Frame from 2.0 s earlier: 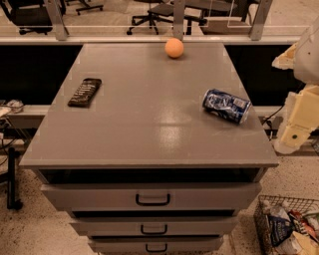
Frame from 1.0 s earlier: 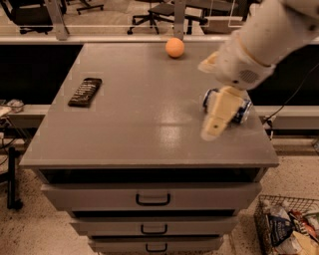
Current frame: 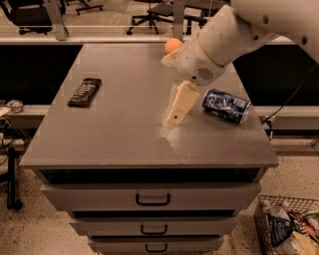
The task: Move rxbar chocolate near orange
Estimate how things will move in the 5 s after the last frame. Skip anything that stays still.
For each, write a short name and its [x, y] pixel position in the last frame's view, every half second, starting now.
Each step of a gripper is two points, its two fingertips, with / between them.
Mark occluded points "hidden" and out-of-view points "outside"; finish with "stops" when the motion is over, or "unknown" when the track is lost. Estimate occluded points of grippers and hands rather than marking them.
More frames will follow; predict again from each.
dark chocolate rxbar: [85, 93] [85, 93] [85, 93] [85, 93] [85, 93] [85, 93] [85, 93] [82, 93] [98, 85] [126, 73] [135, 70]
beige two-finger robot gripper: [168, 125]/[162, 61] [139, 113]/[143, 53] [113, 101]/[127, 48] [101, 101]/[118, 55] [90, 102]/[107, 61] [82, 105]/[97, 66] [77, 106]/[89, 72] [75, 103]/[80, 87] [92, 90]/[93, 83] [117, 74]/[117, 68] [125, 69]/[126, 65]

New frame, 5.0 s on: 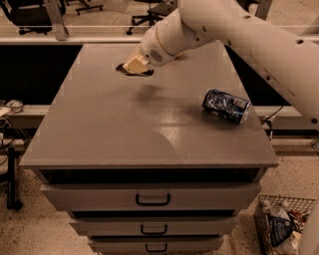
dark chocolate rxbar: [135, 70] [148, 67] [169, 61] [179, 58] [181, 58] [182, 58] [182, 59] [183, 60] stops
beige two-finger robot gripper: [125, 69]/[126, 65] [137, 66]/[138, 62] [159, 61]/[160, 56] [171, 58]/[171, 53] [174, 58]/[174, 53] [174, 58]/[175, 54] [174, 59]/[175, 54] [175, 61]/[177, 53] [172, 67]/[180, 48] [170, 73]/[182, 43] [166, 72]/[182, 35]

